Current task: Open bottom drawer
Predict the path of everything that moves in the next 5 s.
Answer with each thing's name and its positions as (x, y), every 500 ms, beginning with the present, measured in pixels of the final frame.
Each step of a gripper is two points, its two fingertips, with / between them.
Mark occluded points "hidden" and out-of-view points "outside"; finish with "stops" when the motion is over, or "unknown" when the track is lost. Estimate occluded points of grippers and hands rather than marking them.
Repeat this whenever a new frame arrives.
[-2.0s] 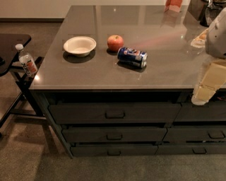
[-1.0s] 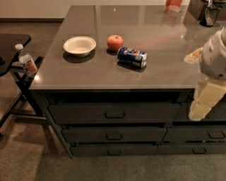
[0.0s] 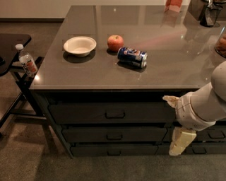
robot gripper: (164, 98)/(173, 153) (159, 104)/(166, 157) (154, 111)/(159, 160) (155, 115)/(158, 161) (157, 118)/(157, 163) (152, 122)/(151, 165) (147, 127)/(145, 166) (144, 132)/(142, 169) (144, 135)/(142, 169) (144, 137)/(141, 170) (142, 140)/(140, 173)

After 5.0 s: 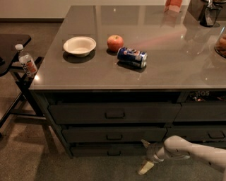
robot gripper: (142, 140)/(140, 173) (142, 144)/(141, 176) (142, 143)/(139, 173) (142, 142)/(138, 171) (141, 142)/(137, 170) (141, 142)/(138, 171) (141, 142)/(139, 172) (139, 142)/(136, 169) (137, 143)/(133, 168) (137, 143)/(134, 165) (138, 143)/(134, 162)

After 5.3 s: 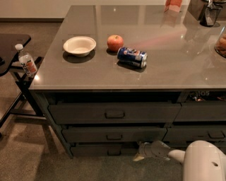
dark gray drawer: (114, 150) (114, 150) (114, 151) (113, 152) (114, 153) (114, 153) (114, 153) (113, 154) stops
robot gripper: (138, 142)/(134, 160) (136, 143)/(133, 154) (135, 144)/(133, 155) (134, 146)/(133, 157) (135, 148)/(133, 159) (135, 149)/(133, 160) (135, 149)/(133, 160) (135, 150)/(133, 161) (135, 151)/(134, 163) stops

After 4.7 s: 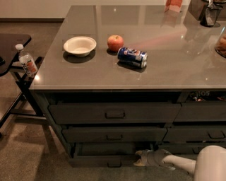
dark gray drawer: (114, 155) (114, 155) (114, 153) (114, 154) (113, 155) (113, 157) (113, 158) (113, 158) (113, 158) (113, 159) (113, 160)
robot gripper: (136, 153)/(134, 164) (136, 151)/(134, 163) (136, 148)/(134, 160) (136, 147)/(135, 167) (135, 152)/(134, 166) (134, 155)/(134, 167) (135, 158)/(134, 170) (135, 158)/(134, 170) (135, 157)/(134, 172) (135, 158)/(135, 174) (136, 161)/(136, 175)

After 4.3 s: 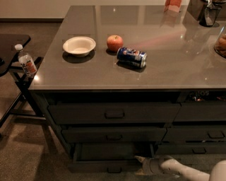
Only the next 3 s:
dark gray drawer: (113, 158) (113, 160) (113, 161) stops
robot gripper: (135, 157)/(135, 174) (136, 160)/(135, 175) (137, 163)/(136, 176) (137, 166)/(136, 178) (137, 167)/(136, 178) (137, 166)/(136, 179) (136, 164)/(136, 180)

